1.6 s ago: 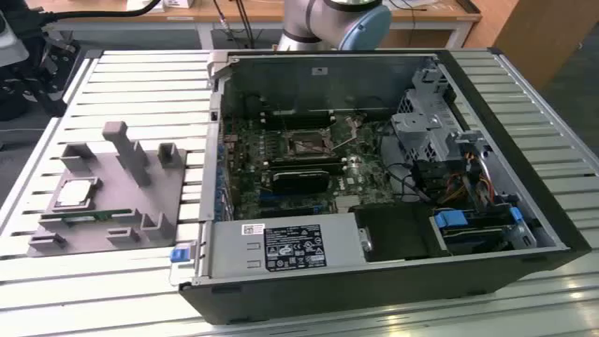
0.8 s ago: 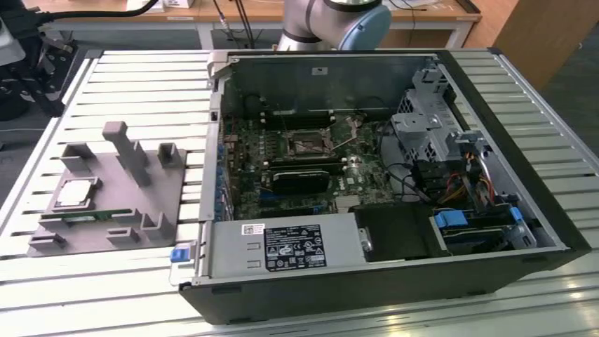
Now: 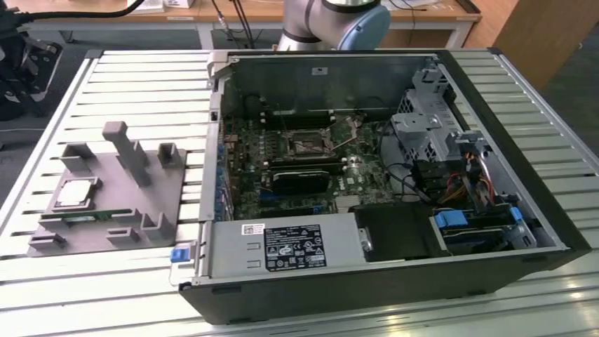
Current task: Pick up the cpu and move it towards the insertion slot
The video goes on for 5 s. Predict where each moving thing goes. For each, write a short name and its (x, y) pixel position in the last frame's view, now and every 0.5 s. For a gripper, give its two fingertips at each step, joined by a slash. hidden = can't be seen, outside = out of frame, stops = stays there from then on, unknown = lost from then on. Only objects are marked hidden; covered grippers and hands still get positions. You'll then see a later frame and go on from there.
gripper: (45, 113)/(44, 113) (33, 114)/(32, 114) (27, 117)/(27, 117) (32, 124)/(24, 125) (41, 129)/(16, 131) (51, 133)/(10, 135) (57, 136)/(9, 139) (60, 140)/(12, 142) (62, 142)/(15, 145) (63, 144)/(17, 147) (65, 146)/(18, 149)

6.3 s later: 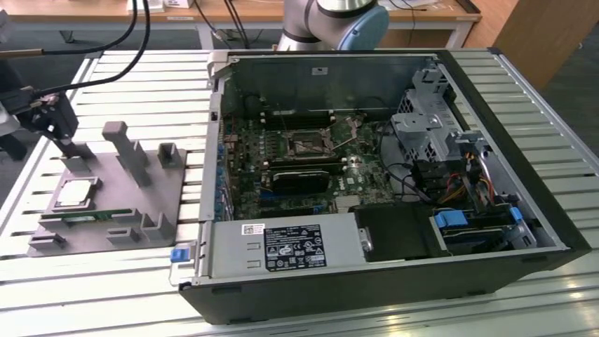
gripper: (70, 153)/(25, 156) (73, 158)/(29, 161) (77, 162)/(29, 166) (79, 168)/(32, 171) (82, 172)/(35, 175) (85, 175)/(38, 179) (87, 179)/(42, 182) (90, 182)/(45, 185) (92, 185)/(48, 188) stops

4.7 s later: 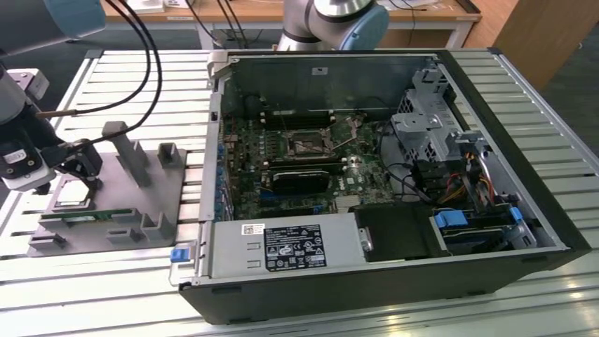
gripper: (94, 187)/(50, 190) (94, 186)/(51, 190) (95, 188)/(52, 192) (95, 189)/(53, 193) (93, 189)/(56, 192) (93, 190)/(56, 193) (91, 192)/(59, 194) (90, 192)/(59, 194) (89, 192)/(61, 194) (85, 188)/(57, 190) (81, 184)/(53, 186)

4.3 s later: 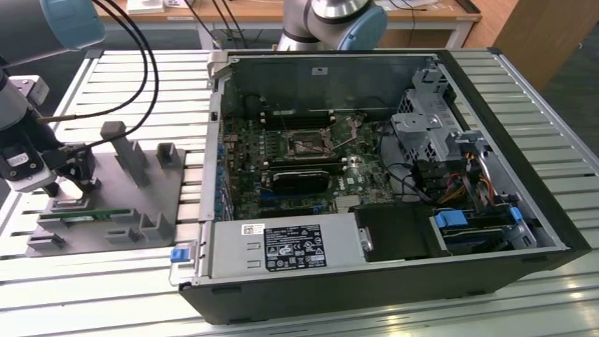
silver CPU in carrier: (70, 190) (66, 186) (64, 184) (63, 182) (61, 180) (59, 177) (56, 175) (53, 172) (48, 168) (44, 163) (38, 157)
gripper: (87, 190)/(59, 192) (83, 185)/(54, 187) (81, 184)/(52, 186) (81, 183)/(52, 185) (79, 181)/(49, 183) (77, 179)/(47, 181) (75, 176)/(45, 178) (73, 174)/(43, 176) (69, 170)/(38, 172) (64, 164)/(33, 166) (58, 157)/(26, 160)

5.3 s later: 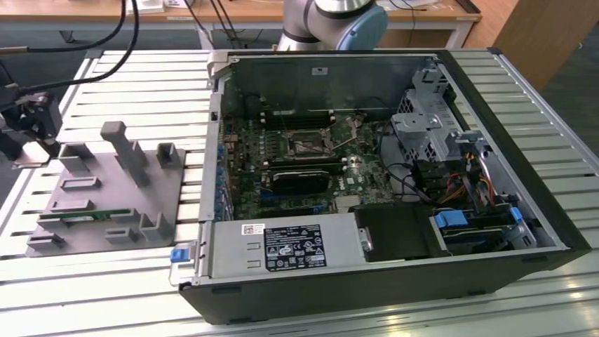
silver CPU in carrier: (34, 153) (24, 144) (16, 136) (7, 128) (1, 121) (0, 112) hidden hidden hidden hidden (0, 86)
gripper: (55, 153)/(21, 155) (47, 144)/(13, 146) (39, 135)/(4, 137) (33, 129)/outside (26, 121)/outside (19, 112)/outside (9, 101)/outside outside (1, 86)/outside (11, 86)/outside (22, 86)/outside

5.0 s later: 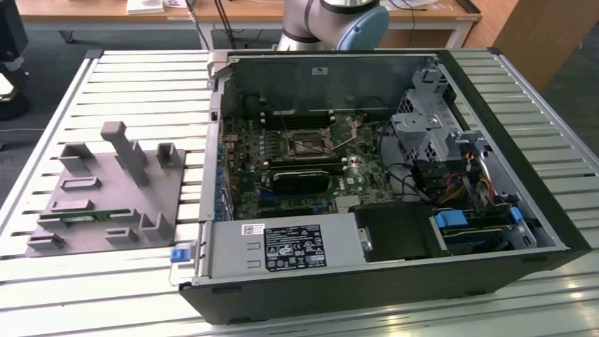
silver CPU in carrier: (0, 86) (13, 86) (25, 85) (36, 85) (47, 85) (58, 84) (69, 84) (79, 84) (90, 83) (100, 83) (107, 82)
gripper: (22, 86)/outside (38, 86)/outside (53, 85)/(12, 87) (62, 85)/(22, 87) (72, 85)/(32, 87) (84, 85)/(44, 86) (95, 85)/(55, 86) (104, 84)/(64, 86) (114, 84)/(75, 86) (123, 84)/(85, 85) (134, 83)/(95, 85)

